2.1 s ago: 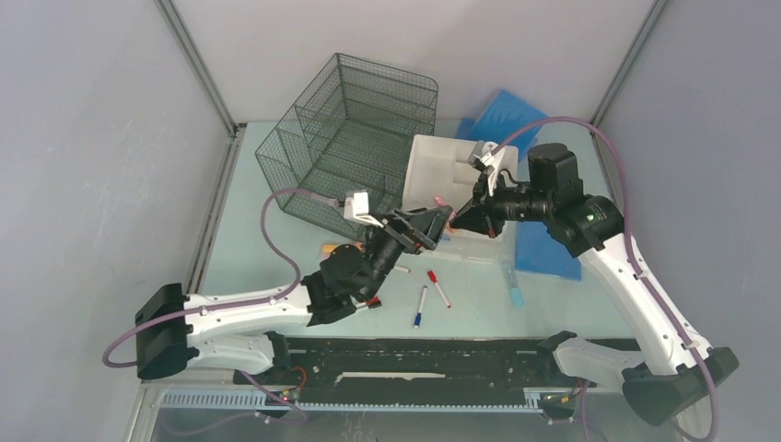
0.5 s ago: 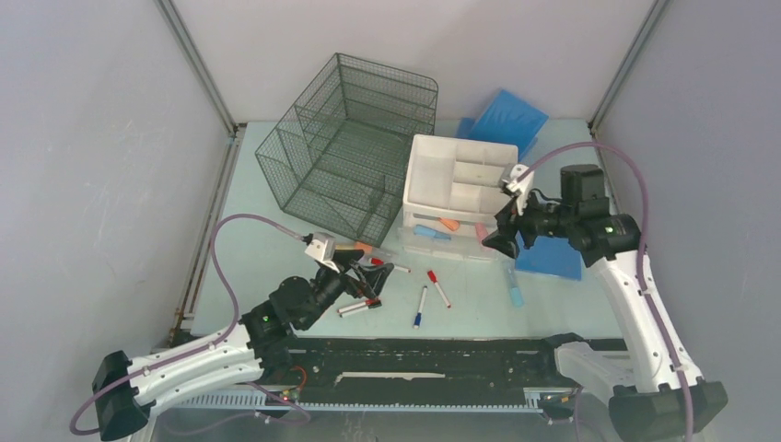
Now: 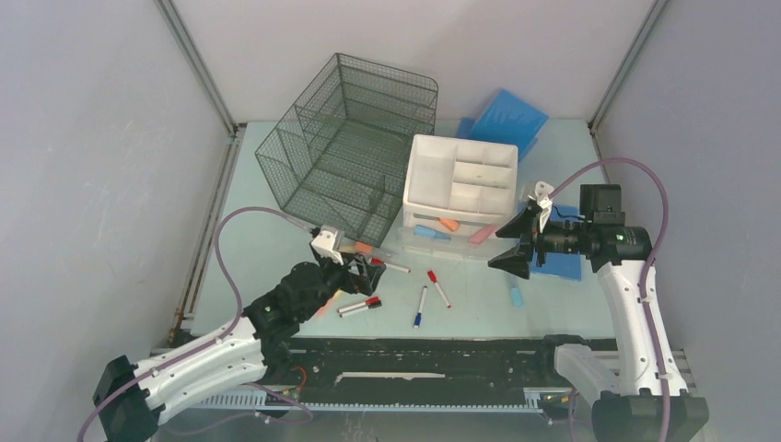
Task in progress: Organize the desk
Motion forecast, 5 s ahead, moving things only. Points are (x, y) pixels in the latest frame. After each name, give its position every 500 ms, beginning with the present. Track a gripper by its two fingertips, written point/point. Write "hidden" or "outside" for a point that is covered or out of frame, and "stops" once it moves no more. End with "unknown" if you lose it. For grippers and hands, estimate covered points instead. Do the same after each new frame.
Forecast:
clear top drawer: (455, 221) (455, 221) (455, 221) (455, 221) (455, 221) (455, 221) (455, 221) (455, 221) (456, 216) (463, 195) (463, 195)
blue-capped highlighter: (432, 233) (432, 233) (432, 233) (432, 233) (432, 233) (432, 233) (432, 233) (432, 233) (433, 229) (439, 209) (439, 209)
robot's left gripper: (354, 254)/(383, 264) (338, 250)/(367, 252) (334, 261)/(358, 252) (348, 259)/(367, 253) (355, 257)/(369, 253) (353, 254)/(369, 252) (346, 245)/(363, 246) (345, 244)/(362, 246) (348, 245)/(363, 247) (364, 244)/(382, 251) (416, 250)/(428, 255)
robot's right gripper: (489, 261)/(496, 234) (492, 261)/(498, 233) (492, 261)/(499, 232) (492, 261)/(500, 232) (492, 261)/(500, 232) (492, 261)/(500, 232) (492, 263)/(499, 235) (473, 276)/(473, 264) (463, 251)/(463, 251) (464, 244)/(478, 225) (474, 263)/(481, 240)

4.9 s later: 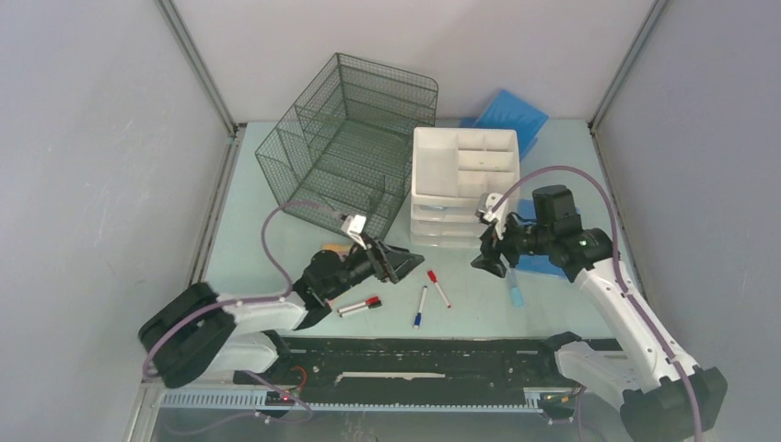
robot's left gripper: (410, 251)/(423, 257) (445, 253)/(454, 247) (452, 233)/(458, 223) (452, 230)/(458, 219) (453, 227)/(458, 215) (453, 222)/(457, 211) (453, 220)/(455, 214) (450, 227)/(453, 220) (443, 235)/(447, 228) (441, 243)/(444, 237) (436, 263)/(439, 256)
robot's right gripper: (472, 263)/(480, 240) (479, 259)/(488, 236) (485, 253)/(497, 231) (485, 253)/(497, 231) (485, 253)/(497, 231) (485, 253)/(497, 231) (486, 253)/(498, 231) (486, 252)/(498, 230) (487, 251)/(500, 229) (483, 260)/(493, 235) (482, 261)/(491, 236)

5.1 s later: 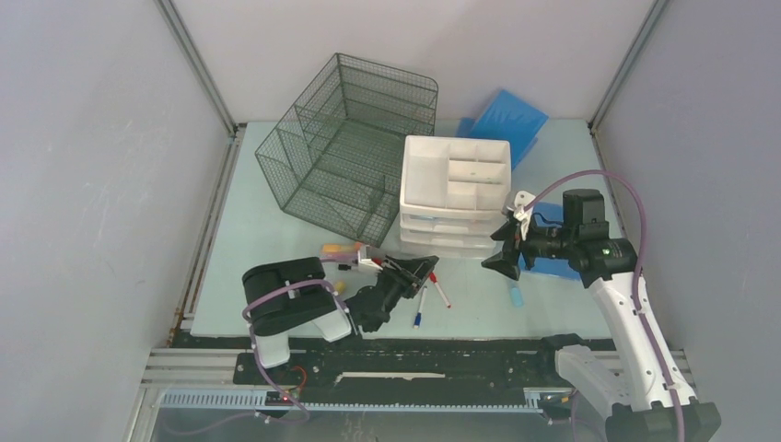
white drawer organizer: (454, 195) (454, 195) (454, 195) (455, 197) (460, 198) (465, 199) (471, 199) (468, 198) (464, 185) (472, 178) (475, 176)
clear top drawer: (453, 205) (453, 205) (453, 205) (454, 208) (457, 208) (460, 206) (464, 204) (462, 203) (459, 195) (466, 188) (468, 187)
blue-capped highlighter: (431, 219) (431, 219) (431, 219) (431, 219) (434, 216) (438, 211) (442, 206) (440, 204) hidden hidden hidden
robot's left gripper: (434, 264)/(437, 256) (410, 255)/(424, 257) (374, 243)/(388, 251) (388, 255)/(401, 260) (428, 252)/(434, 247) (440, 239)/(444, 229) (444, 229)/(446, 219) (444, 226)/(446, 221) (431, 236)/(433, 231) (422, 240)/(424, 235) (393, 245)/(401, 245)
robot's right gripper: (482, 262)/(490, 237) (466, 245)/(471, 204) (457, 225)/(459, 199) (457, 214)/(457, 214) (468, 203)/(468, 203) (462, 201)/(462, 201) (461, 200)/(461, 200) (460, 198)/(460, 198) (458, 193)/(458, 193) (464, 188)/(464, 188) (467, 202)/(477, 182)

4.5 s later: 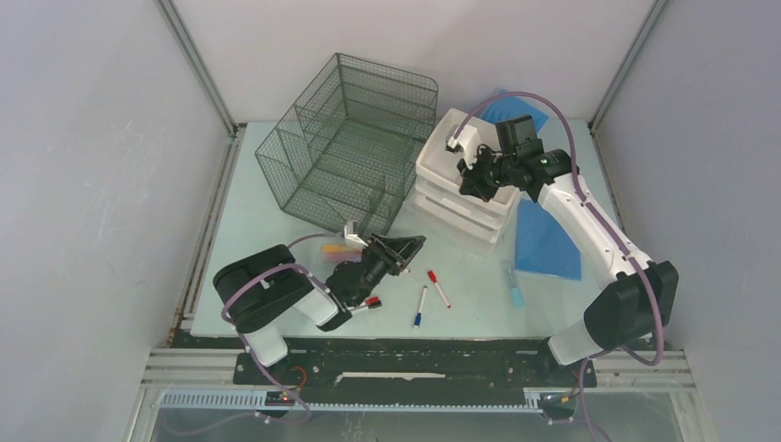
light blue highlighter: (514, 287) (514, 287) (514, 287) (514, 287) (514, 287) hidden hidden hidden hidden (489, 301) (480, 281)
robot's left gripper: (422, 241)/(424, 236) (392, 245)/(400, 246) (345, 242)/(370, 248) (339, 261)/(369, 267) (335, 270)/(365, 274) (332, 272)/(362, 275) (331, 272)/(361, 275) (332, 271)/(361, 274) (334, 275)/(363, 277) (334, 282)/(365, 285) (333, 283)/(365, 287)
robot's right gripper: (464, 188)/(464, 188) (467, 203)/(478, 182) (481, 240)/(492, 206) (488, 302)/(494, 271) (505, 304)/(515, 280) (506, 298)/(516, 280) (506, 304)/(512, 291) (498, 315)/(501, 302) (498, 308)/(499, 306) (497, 307)/(497, 306) (489, 288)/(489, 288)

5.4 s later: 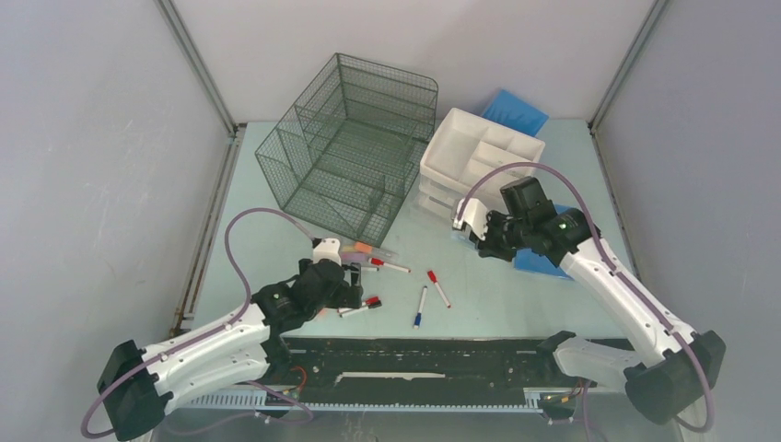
light blue highlighter: (473, 241) (461, 211) (465, 221) (469, 228) (473, 236) stops
yellow-capped orange highlighter: (330, 300) (330, 300) (330, 300) (330, 300) (330, 300) (331, 301) (331, 301) (336, 283) (360, 267) (380, 250) (392, 235)
robot's left gripper: (327, 286)/(360, 289) (324, 283)/(358, 286) (323, 283)/(357, 285) (321, 286)/(354, 288) (316, 293)/(344, 295) (326, 293)/(341, 294) (330, 293)/(336, 293) (329, 274)/(335, 273) (357, 253)/(361, 253) (382, 233)/(385, 233) (387, 226)/(390, 226)
robot's right gripper: (483, 248)/(483, 247) (479, 224)/(479, 223) (477, 230)/(484, 218) (471, 242)/(480, 223) (470, 250)/(477, 230) (470, 252)/(477, 232) (471, 251)/(477, 232) (472, 254)/(478, 234) (472, 255)/(477, 235) (471, 256)/(476, 235) (469, 261)/(471, 239)

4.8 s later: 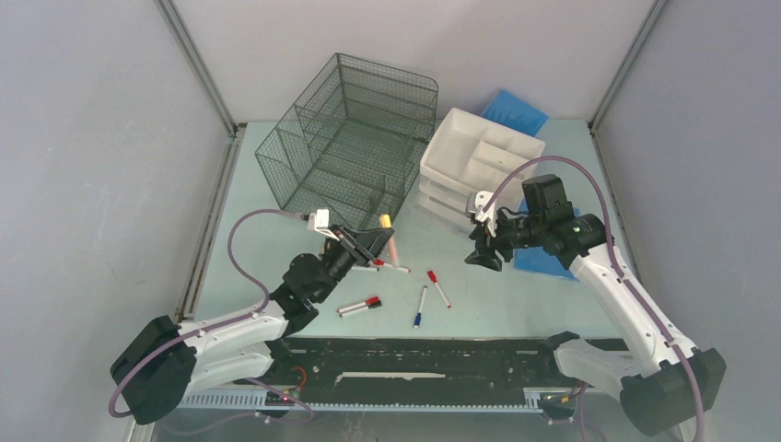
yellow-capped orange highlighter: (390, 241) (395, 229) (409, 219) (424, 208) (440, 208) (447, 212) (449, 217) stops
robot's left gripper: (388, 228)/(391, 228) (391, 217)/(394, 216) (401, 209)/(404, 207) (416, 200)/(419, 197) (438, 197)/(441, 194) (436, 204)/(448, 188) (417, 194)/(444, 189) (381, 219)/(409, 229) (362, 240)/(391, 252) (348, 249)/(379, 259) (348, 257)/(377, 258)
robot's right gripper: (466, 259)/(470, 237) (472, 266)/(473, 244) (475, 265)/(477, 243) (478, 260)/(481, 238) (479, 258)/(484, 235) (480, 258)/(485, 234) (483, 259)/(487, 235) (486, 264)/(490, 238) (482, 280)/(484, 251) stops

